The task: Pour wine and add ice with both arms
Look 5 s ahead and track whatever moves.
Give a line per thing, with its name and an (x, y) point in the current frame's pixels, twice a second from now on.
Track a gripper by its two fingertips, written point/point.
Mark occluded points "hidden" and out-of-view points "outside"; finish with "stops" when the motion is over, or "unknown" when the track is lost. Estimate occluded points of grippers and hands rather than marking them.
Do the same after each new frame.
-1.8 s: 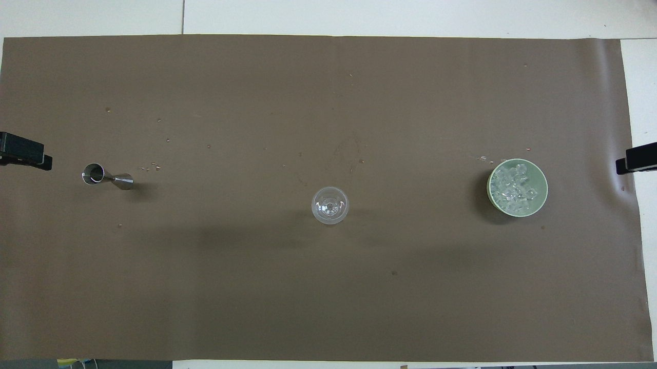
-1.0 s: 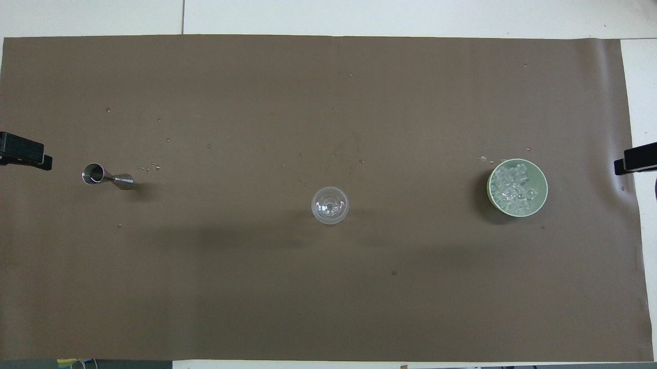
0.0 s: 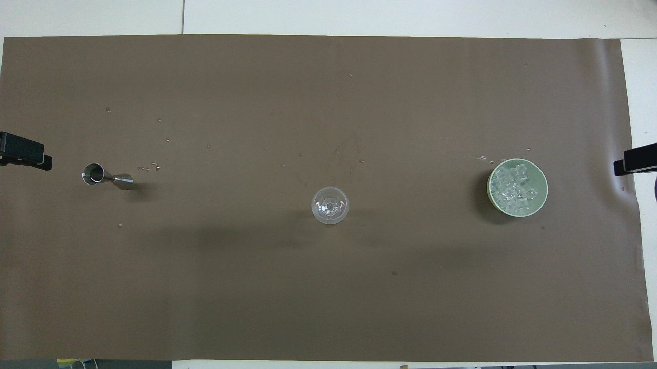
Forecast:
robot's left gripper: (45, 164)/outside (45, 165)/outside (65, 161)/(16, 166) (84, 147)/(49, 178) (61, 131)/(47, 173) (54, 126)/(50, 166) (67, 134)/(67, 171) (81, 159)/(84, 194) (100, 164)/(107, 197) (111, 162)/(120, 194) (112, 164)/(121, 194)

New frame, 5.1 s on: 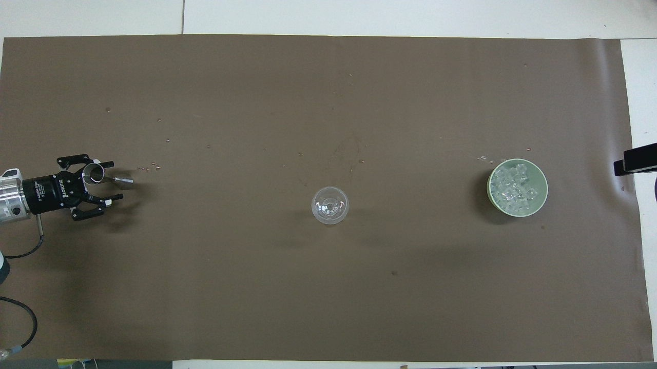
steel jigger: (107, 177) (107, 178) (102, 178) (112, 176) (160, 170) (225, 166) (273, 182) (288, 193) (298, 197) (304, 199) (305, 200)
robot's left gripper: (112, 164)/(121, 194) (117, 173)/(121, 186) (120, 176)/(122, 184) (116, 167)/(118, 177) (170, 167)/(170, 177) (233, 162)/(234, 173) (280, 182)/(281, 193) (285, 195)/(285, 206) (292, 192)/(292, 202) stops

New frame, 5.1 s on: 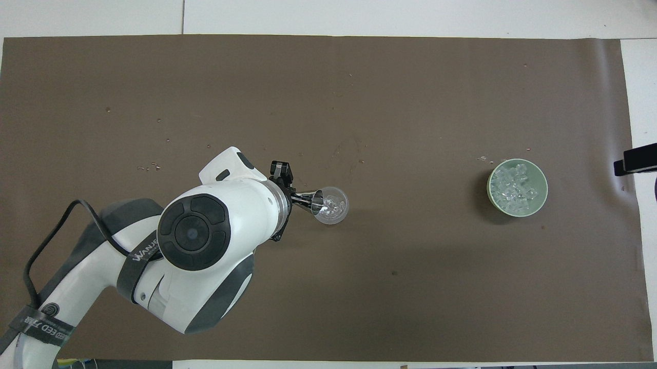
steel jigger: (305, 200) (308, 201) (306, 196) (313, 198) (313, 198) (314, 195) (291, 171) (225, 152) (147, 146) (121, 145) (115, 150)
robot's left gripper: (290, 189)/(289, 199) (291, 186)/(289, 197) (289, 179)/(286, 189) (298, 181)/(294, 190) (296, 179)/(292, 188) (298, 180)/(295, 190) (283, 163)/(283, 174) (220, 141)/(221, 152) (147, 140)/(149, 150) (124, 143)/(127, 151) (127, 145)/(130, 153)
robot's right gripper: outside/(619, 169) outside/(619, 169) outside/(619, 169) outside/(609, 170) (627, 162)/(574, 171) (596, 158)/(552, 178) (570, 164)/(534, 186) (546, 165)/(513, 186) (529, 177)/(502, 194) (524, 183)/(500, 199) (522, 185)/(500, 198)

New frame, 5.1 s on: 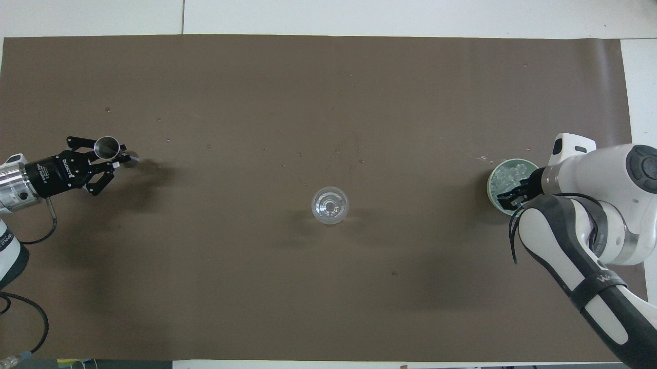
steel jigger: (115, 152) (118, 166) (121, 175) stops
robot's left gripper: (124, 148)/(128, 155) (130, 170)/(134, 177) (128, 168)/(132, 175) (127, 168)/(133, 177) (114, 160)/(133, 191) (96, 172)/(107, 207) (72, 159)/(63, 195) (77, 141)/(49, 168) (109, 143)/(65, 157) (100, 144)/(51, 152) (88, 156)/(36, 163)
robot's right gripper: (521, 184)/(500, 198) (520, 184)/(499, 197) (518, 185)/(501, 196) (516, 183)/(499, 193) (516, 182)/(500, 193) (516, 185)/(500, 196) (514, 187)/(502, 196) (513, 189)/(502, 197) (512, 189)/(503, 196) (511, 190)/(504, 195) (520, 179)/(513, 184)

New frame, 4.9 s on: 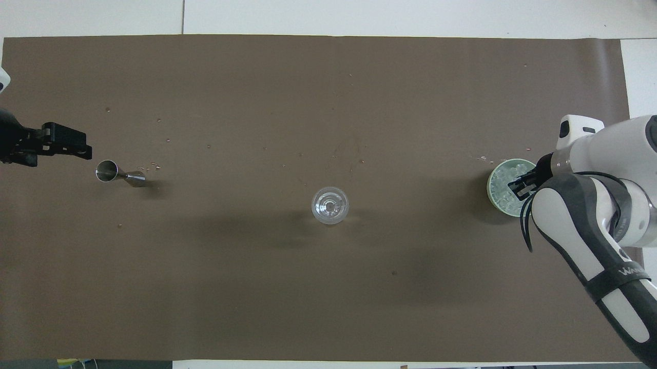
robot's left gripper: (86, 154)/(35, 161) (96, 163)/(45, 168) (91, 162)/(38, 166) (85, 162)/(31, 166) stops
robot's right gripper: (518, 182)/(511, 187) (481, 167)/(472, 173) (377, 184)/(365, 187) (330, 199)/(319, 202) (333, 198)/(322, 201) (338, 198)/(320, 202) (354, 184)/(329, 190) (461, 158)/(408, 159) (606, 155)/(548, 157) outside/(606, 181) outside/(614, 185)

